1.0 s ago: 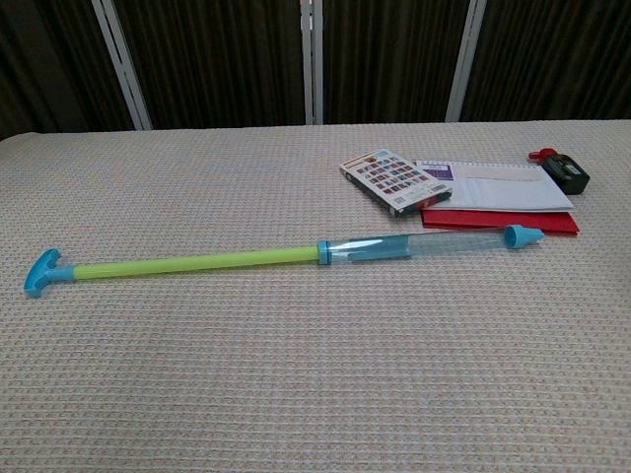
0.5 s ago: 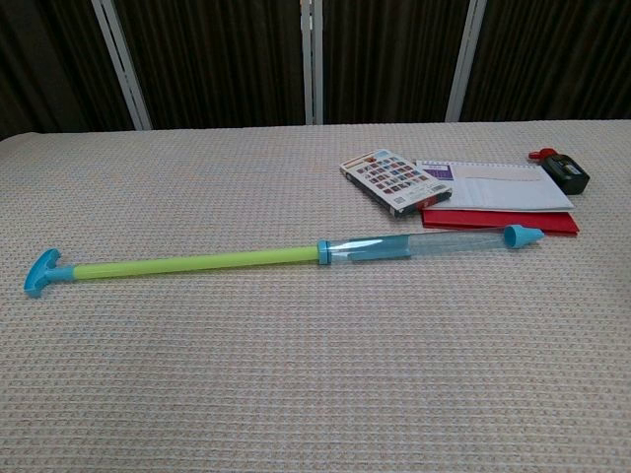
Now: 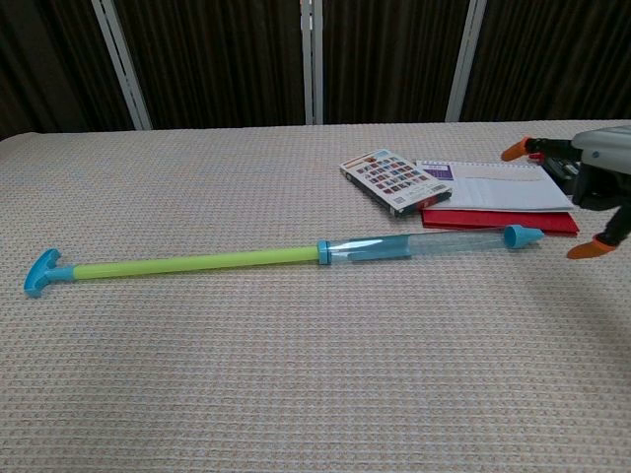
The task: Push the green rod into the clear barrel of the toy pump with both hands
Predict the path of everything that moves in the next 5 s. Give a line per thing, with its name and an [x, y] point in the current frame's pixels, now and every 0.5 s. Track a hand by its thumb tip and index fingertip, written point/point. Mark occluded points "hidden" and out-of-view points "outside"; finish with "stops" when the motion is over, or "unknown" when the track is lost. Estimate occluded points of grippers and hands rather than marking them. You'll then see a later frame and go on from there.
green and blue toy pump with clear barrel: [284, 255] [284, 255] [284, 255] [286, 257] [292, 261] [300, 264] [301, 266] [299, 266] [300, 265] [308, 256] [323, 240]
left robot hand: outside outside outside outside outside [43, 279]/[77, 238] [59, 281]/[85, 249] [70, 282]/[87, 259] [70, 283]/[81, 265] [78, 273]/[87, 256] [118, 255]/[125, 239]
right robot hand: [568, 255]/[503, 159] [504, 257]/[466, 207] [504, 256]/[477, 220] [507, 252]/[493, 233] [515, 257]/[504, 237] [527, 261]/[515, 241] [528, 263]/[517, 243] [525, 263]/[515, 243] [527, 261]/[516, 241] [521, 257]/[510, 236] [491, 250]/[480, 229]

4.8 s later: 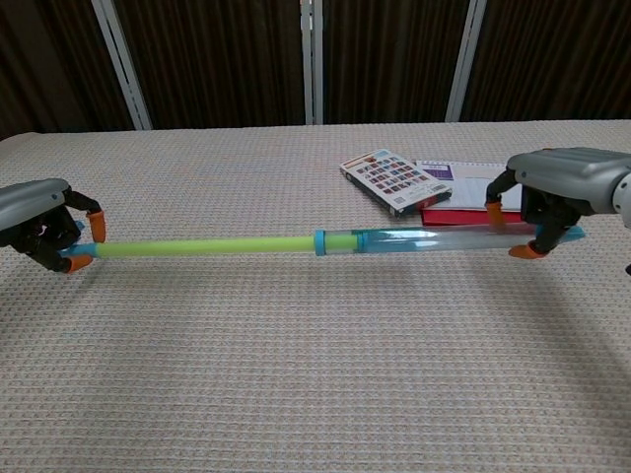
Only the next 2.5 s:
green and blue toy pump with clear barrel: [319, 242] [329, 237] [338, 237] [345, 252] [348, 257] [348, 256]
left robot hand: [92, 257]/[100, 241] [156, 252]/[164, 236] [191, 252]/[198, 235] [188, 258]/[205, 198] [93, 223]/[114, 123] outside
right robot hand: [510, 251]/[499, 231] [463, 248]/[452, 226] [444, 248]/[434, 225] [461, 252]/[428, 190] [539, 227]/[489, 126] outside

